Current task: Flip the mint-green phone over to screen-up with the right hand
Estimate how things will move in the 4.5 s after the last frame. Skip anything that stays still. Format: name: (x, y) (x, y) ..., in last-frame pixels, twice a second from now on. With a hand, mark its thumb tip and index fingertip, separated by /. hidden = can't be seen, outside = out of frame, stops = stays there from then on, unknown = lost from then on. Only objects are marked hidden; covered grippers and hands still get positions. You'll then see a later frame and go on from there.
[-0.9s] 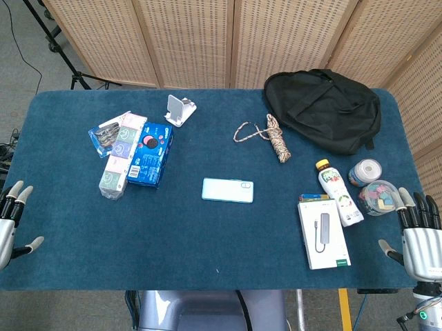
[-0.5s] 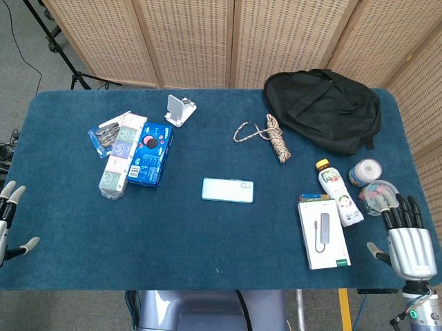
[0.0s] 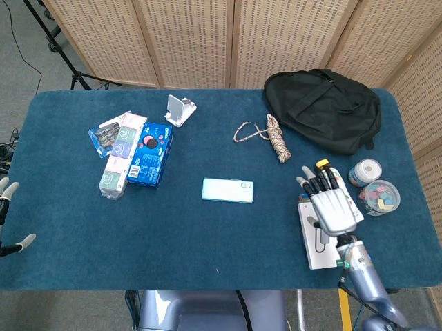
mint-green phone: (228, 190) (228, 190) (228, 190) (228, 190) (228, 190) (228, 187) (227, 176) (228, 166) stops
left hand: (35, 236)/(17, 184) (31, 234)/(12, 183) (28, 234)/(7, 181) (27, 233)/(6, 181) (26, 232)/(4, 179) (26, 232)/(4, 179) (26, 231)/(4, 178) (24, 229)/(2, 177) (22, 229)/(1, 177) (25, 232)/(3, 179)
right hand: (309, 218)/(298, 179) (258, 214)/(245, 182) (238, 205)/(227, 184) (235, 201)/(223, 184) (233, 199)/(222, 182) (235, 194)/(224, 179) (238, 179)/(228, 164) (243, 163)/(237, 141) (249, 164)/(242, 132) (280, 185)/(270, 146)

